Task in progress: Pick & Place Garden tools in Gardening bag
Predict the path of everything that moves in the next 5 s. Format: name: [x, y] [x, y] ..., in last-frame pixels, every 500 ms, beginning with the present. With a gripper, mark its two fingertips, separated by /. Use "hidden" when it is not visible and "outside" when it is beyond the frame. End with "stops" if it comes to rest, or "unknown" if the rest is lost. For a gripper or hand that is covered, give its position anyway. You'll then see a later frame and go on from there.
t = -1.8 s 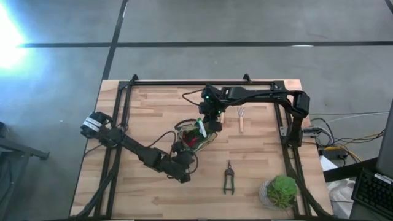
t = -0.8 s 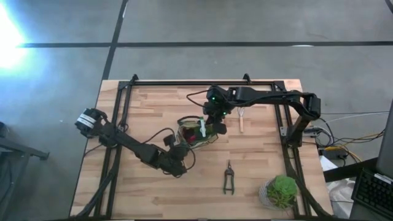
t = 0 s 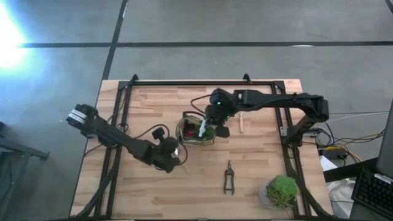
robot's left gripper: [177, 141]/[177, 141] [168, 131]/[168, 131] [162, 125]/[162, 126] [163, 126]/[163, 127] [163, 128]/[164, 129] [163, 128]/[165, 130] stops
robot's right gripper: [207, 124]/[207, 124] [219, 117]/[219, 117] [230, 136]/[230, 136] [234, 135]/[234, 135] [236, 144]/[236, 144] [231, 154]/[231, 153] [221, 147]/[221, 146] [220, 149]/[219, 142] [216, 147]/[215, 134] [224, 171]/[221, 158] [236, 177]/[237, 165]

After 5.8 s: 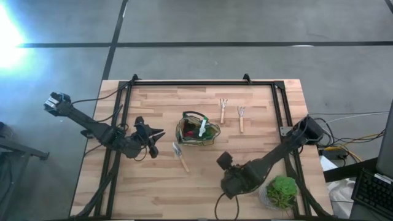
green-handled pruning shears: hidden hidden [229, 179] hidden hidden [217, 153] [231, 136] [235, 129] [232, 130] [228, 128] [224, 128]
robot's right gripper: [231, 174]/[224, 166] [228, 178]/[219, 174] [229, 191]/[222, 186] [225, 189]/[222, 186] [218, 176]/[218, 176] [217, 148]/[217, 148] [231, 130]/[232, 130] [237, 124]/[237, 123] [233, 124]/[233, 124] [229, 122]/[229, 121] [226, 123]/[226, 123]

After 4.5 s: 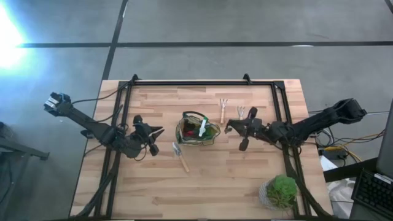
green-handled pruning shears: [228, 128] [224, 128] [222, 127] [220, 125] [223, 125] [223, 125] [219, 126] [217, 126] stops
robot's right gripper: [229, 122]/[229, 121] [226, 123]/[226, 123] [215, 122]/[215, 121] [219, 119]/[220, 119] [226, 118]/[226, 117] [222, 117]/[222, 117] [220, 119]/[220, 119] [214, 120]/[214, 119] stops

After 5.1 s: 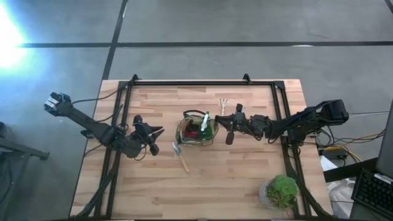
robot's right gripper: [216, 118]/[216, 118] [218, 120]/[218, 120] [217, 121]/[217, 120] [216, 122]/[216, 122] [215, 123]/[215, 123] [215, 123]/[215, 123] [212, 124]/[212, 124] [211, 125]/[212, 124] [210, 127]/[212, 122] [214, 126]/[216, 121] [218, 127]/[220, 122]

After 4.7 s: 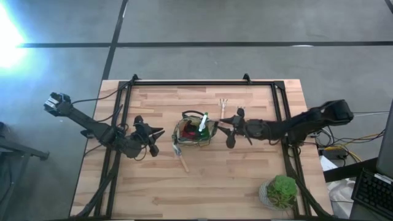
wooden-handled hand rake: [241, 120] [241, 120] [241, 120] [241, 120] [241, 120] [241, 120] [241, 120] [241, 120] [244, 119] [247, 115] [245, 109]
robot's right gripper: [217, 126]/[219, 121] [219, 128]/[221, 123] [226, 126]/[227, 122] [234, 113]/[237, 111] [242, 110]/[245, 109] [240, 113]/[244, 112] [239, 117]/[243, 116] [239, 119]/[242, 118] [243, 118]/[244, 117] [242, 112]/[243, 111] [243, 108]/[244, 107]

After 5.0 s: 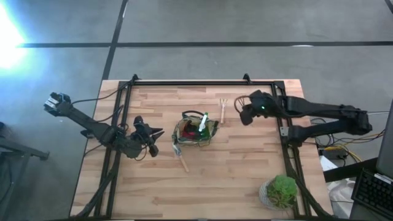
wooden-handled hand rake: [245, 109] [235, 118] [225, 125] [216, 131] [207, 137] [201, 141] stops
robot's right gripper: [243, 108]/[244, 107] [236, 114]/[236, 113] [221, 129]/[222, 127] [213, 140]/[214, 139] [207, 140]/[208, 139] [204, 137]/[205, 136] stops

